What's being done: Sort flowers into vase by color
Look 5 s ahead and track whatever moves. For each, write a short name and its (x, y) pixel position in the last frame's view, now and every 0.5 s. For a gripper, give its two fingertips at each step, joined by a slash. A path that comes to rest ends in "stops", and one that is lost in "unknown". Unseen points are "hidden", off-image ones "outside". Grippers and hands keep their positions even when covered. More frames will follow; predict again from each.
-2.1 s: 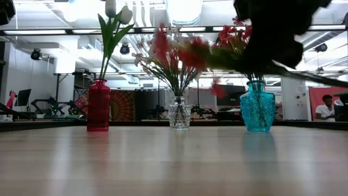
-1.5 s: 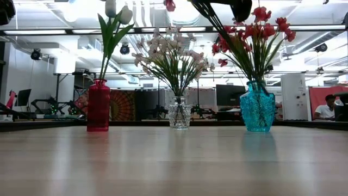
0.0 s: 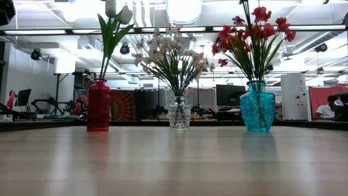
red flower bunch: (246, 11) (244, 14) (244, 17) (244, 23) (244, 25) (230, 35) (210, 46) stops
robot's right gripper: outside outside (235, 5)/(235, 5) (236, 16)/(237, 16) (237, 19)/(239, 20) (237, 24)/(242, 25) (239, 24)/(245, 26) (235, 11)/(240, 13) outside (196, 20)/(205, 21) (194, 36)/(201, 35)

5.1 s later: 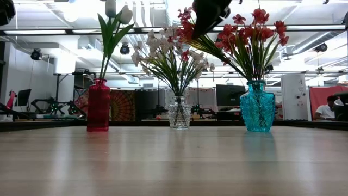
red flower bunch: (208, 46) (207, 46) (208, 45) (211, 36) (217, 32) (228, 29) (233, 29) (235, 32) (238, 40) stops
robot's right gripper: (194, 40)/(200, 38) (197, 39)/(199, 38) (199, 36)/(199, 36) (204, 25)/(204, 25) (211, 18)/(211, 18) (223, 10)/(223, 10) (231, 10)/(231, 10) (235, 14)/(235, 14) (242, 25)/(242, 25) (242, 27)/(243, 27) (241, 27)/(244, 27)

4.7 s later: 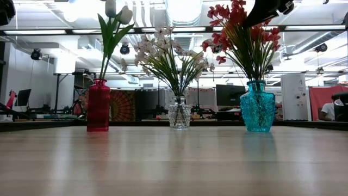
robot's left gripper: outside outside outside outside outside (183, 26)/(188, 30) (191, 48)/(196, 54) (191, 48)/(197, 55) (193, 33)/(199, 38) (197, 48)/(202, 55) (199, 53)/(202, 56)
robot's right gripper: (242, 27)/(243, 27) (240, 23)/(245, 23) (244, 9)/(249, 14) outside/(255, 4) outside outside outside outside outside outside outside

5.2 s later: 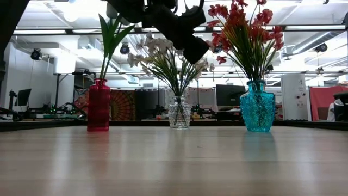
robot's left gripper: (198, 51)/(200, 53) (191, 42)/(194, 45) (183, 36)/(188, 40) (171, 16)/(175, 19) outside outside outside outside outside outside (70, 3)/outside
robot's right gripper: outside outside outside outside outside outside outside/(309, 6) outside/(285, 1) outside outside outside

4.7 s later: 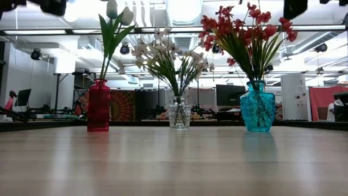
robot's left gripper: outside (76, 5)/(69, 2) (68, 54)/(67, 54) (77, 66)/(76, 66) (77, 71)/(76, 71) stops
robot's right gripper: outside outside (298, 34)/(286, 38) (291, 45)/(282, 46) stops

